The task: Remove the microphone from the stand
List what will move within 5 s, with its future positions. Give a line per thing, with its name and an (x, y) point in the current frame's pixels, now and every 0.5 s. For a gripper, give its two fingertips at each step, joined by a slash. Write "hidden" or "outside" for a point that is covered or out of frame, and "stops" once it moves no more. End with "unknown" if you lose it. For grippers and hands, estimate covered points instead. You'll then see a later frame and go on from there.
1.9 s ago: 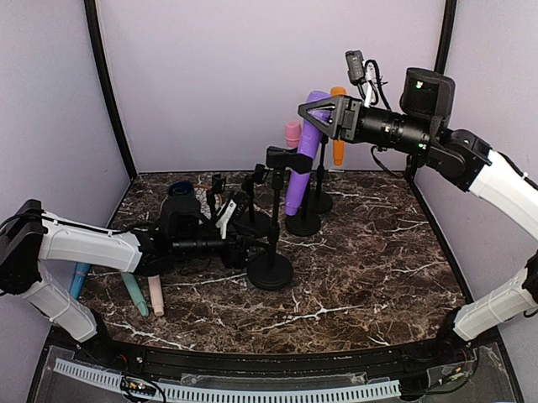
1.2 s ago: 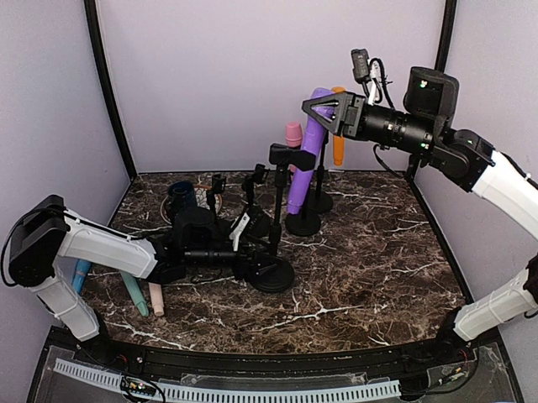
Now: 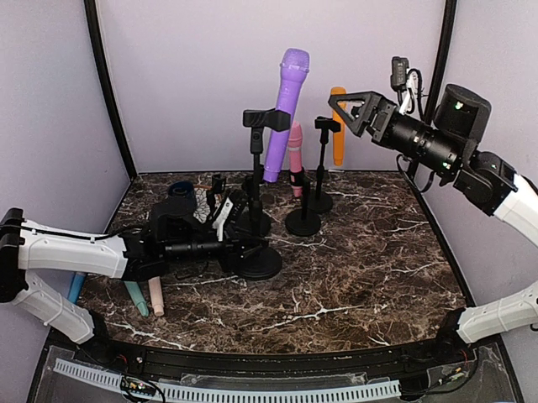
purple microphone: (284, 113) (272, 98) (267, 97) (266, 101) (265, 98) (263, 88) (254, 85) (227, 101) (232, 113) (242, 126) (262, 136)
black microphone stand: (258, 201) (253, 187) (251, 185) (251, 187) (249, 187) (249, 184) (247, 182) (242, 186) (244, 198) (246, 211) (254, 223)
robot's left gripper: (264, 239)/(267, 243) (262, 226)/(266, 228) (261, 225)/(265, 227) (260, 227)/(264, 229) (259, 227)/(263, 230) (258, 230)/(261, 232) (262, 226)/(263, 230) (257, 220)/(259, 224) (250, 215)/(254, 218) (255, 225)/(258, 229) (266, 244)/(265, 249)
robot's right gripper: (330, 100)/(352, 111) (269, 187)/(289, 188) (250, 192)/(264, 192) (242, 194)/(255, 193) (241, 196)/(253, 196) (242, 197)/(249, 196) (242, 190)/(245, 188) (256, 162)/(266, 160) (238, 181)/(254, 179) (260, 159)/(279, 158) (286, 123)/(289, 120)

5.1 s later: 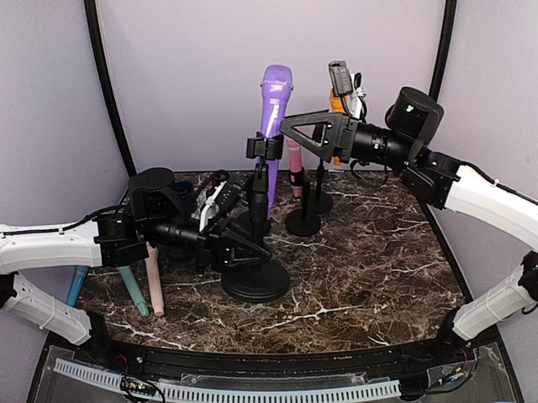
purple microphone: (272, 138) (292, 148) (291, 149) (290, 162) (283, 192) (275, 216) (271, 219) (264, 221) (257, 217) stops
black microphone stand: (258, 227) (263, 228) (260, 223) (259, 231) (254, 248) (250, 263) stops
robot's left gripper: (270, 252)/(269, 257) (274, 254)/(273, 259) (269, 247)/(269, 252) (268, 254)/(268, 258) (254, 254)/(257, 259) (249, 251)/(260, 268) (231, 235)/(247, 258) (228, 226)/(241, 252) (225, 229)/(236, 257) (230, 224)/(243, 247) (236, 223)/(254, 244)
robot's right gripper: (282, 126)/(282, 123) (290, 128)/(284, 126) (296, 129)/(290, 127) (285, 136)/(285, 135) (265, 175)/(274, 172) (261, 200)/(273, 196) (257, 205)/(268, 200) (247, 216)/(262, 207) (248, 213)/(277, 196) (232, 191)/(266, 178) (240, 198)/(262, 187)

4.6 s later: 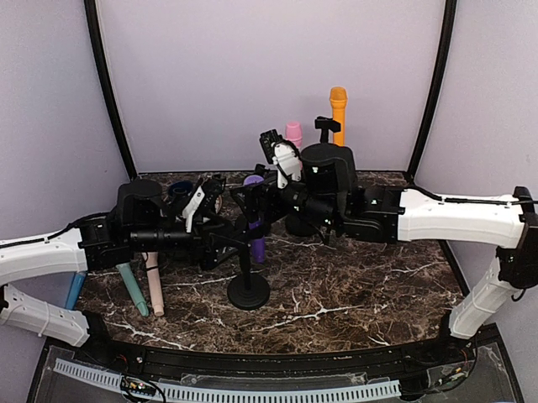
purple microphone: (256, 217) (259, 216) (261, 215) (266, 212) (281, 199) (296, 187) (303, 181) (297, 185) (277, 193) (257, 203) (250, 213)
black microphone stand: (248, 265) (249, 265) (250, 265) (249, 264) (234, 254) (219, 245) (209, 239) stops
robot's left gripper: (231, 224)/(244, 247) (235, 223)/(253, 243) (238, 227)/(249, 239) (241, 230)/(249, 239) (218, 220)/(226, 228) (198, 204)/(207, 210) (193, 201)/(202, 207) (181, 198)/(205, 213) (225, 183)/(239, 205) (256, 195)/(265, 213) (263, 201)/(266, 210)
robot's right gripper: (232, 193)/(265, 179) (240, 197)/(262, 187) (243, 196)/(262, 187) (249, 191)/(269, 184) (293, 145)/(313, 144) (300, 154)/(319, 153) (300, 153)/(319, 153) (295, 156)/(313, 155) (276, 160)/(287, 156) (254, 171)/(260, 165) (249, 180)/(256, 173)

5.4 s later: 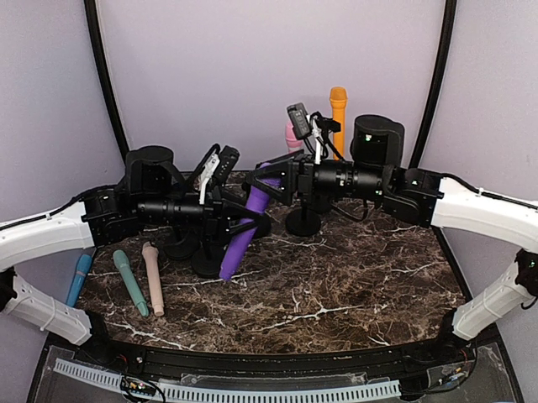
purple microphone: (248, 219) (241, 247) (209, 294) (190, 299) (176, 292) (162, 286) stops
beige microphone: (154, 278) (154, 278) (154, 278) (151, 278) (148, 279) (144, 280) (132, 281) (133, 281) (142, 280) (140, 280) (131, 282)
mint green microphone: (130, 282) (130, 282) (130, 282) (129, 283) (128, 284) (125, 285) (112, 292) (98, 299) (90, 307) (85, 311) (85, 311)
robot's left gripper: (257, 210)/(261, 218) (248, 240)/(253, 248) (212, 296)/(219, 300) (182, 294)/(192, 293) (172, 289)/(181, 285) (157, 282)/(166, 276) (149, 280)/(162, 273) (143, 258)/(160, 250) (124, 226)/(148, 220) (107, 205)/(132, 201) (107, 205)/(132, 203)
robot's right gripper: (248, 178)/(262, 168) (267, 165)/(288, 160) (290, 153)/(313, 156) (296, 153)/(320, 158) (302, 152)/(325, 158) (304, 153)/(328, 159) (304, 154)/(329, 160) (305, 155)/(330, 161) (322, 151)/(352, 156) (330, 132)/(360, 138) (327, 119)/(352, 120)

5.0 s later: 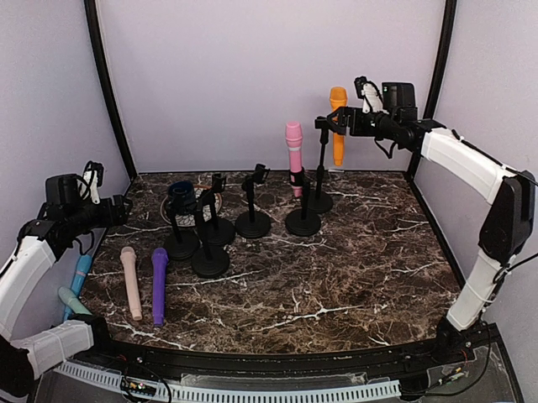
orange microphone: (338, 124) (337, 124) (341, 126) (363, 127) (366, 142) (337, 165) (323, 161) (310, 158) (298, 154) (299, 149) (300, 145)
black microphone stand: (321, 170) (321, 170) (323, 171) (346, 179) (341, 200) (310, 231) (296, 230) (282, 229) (271, 228) (270, 223) (270, 219)
robot's left gripper: (106, 205)/(132, 203) (108, 207)/(134, 205) (109, 207)/(134, 206) (110, 206)/(135, 205) (137, 199)/(155, 203) (172, 204)/(185, 215) (232, 227)/(246, 245) (251, 232)/(266, 251) (258, 238)/(275, 256) (267, 250)/(277, 258) (273, 252)/(277, 256)
robot's right gripper: (328, 119)/(353, 120) (325, 108)/(342, 106) (334, 109)/(345, 108) (359, 106)/(371, 105) (359, 123)/(371, 121) (328, 143)/(338, 140) (305, 140)/(314, 137) (298, 127)/(306, 126) (294, 125)/(303, 124) (296, 121)/(304, 120) (301, 117)/(311, 118)

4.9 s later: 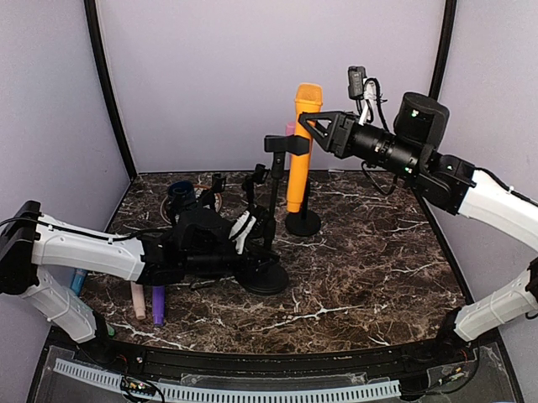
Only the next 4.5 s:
orange microphone: (302, 146) (285, 138) (275, 126) (267, 113) (269, 113) (268, 113) (272, 118) (279, 119) (285, 116) (287, 114)
black microphone stand: (272, 220) (261, 213) (256, 206) (253, 198) (255, 199) (255, 199) (258, 202) (262, 201) (265, 198) (266, 196)
robot's left gripper: (273, 253)/(277, 257) (265, 248)/(269, 252) (263, 242)/(268, 246) (266, 237)/(270, 241) (269, 241)/(272, 244) (270, 241)/(273, 244) (269, 235)/(275, 241) (268, 237)/(276, 244) (273, 244)/(277, 247) (275, 242)/(277, 245)
robot's right gripper: (301, 117)/(310, 118) (308, 115)/(332, 119) (296, 179)/(312, 180) (259, 213)/(272, 210) (251, 209)/(258, 206) (249, 211)/(255, 208) (251, 211)/(256, 209) (256, 208)/(261, 206) (259, 207)/(264, 205) (258, 202)/(260, 200)

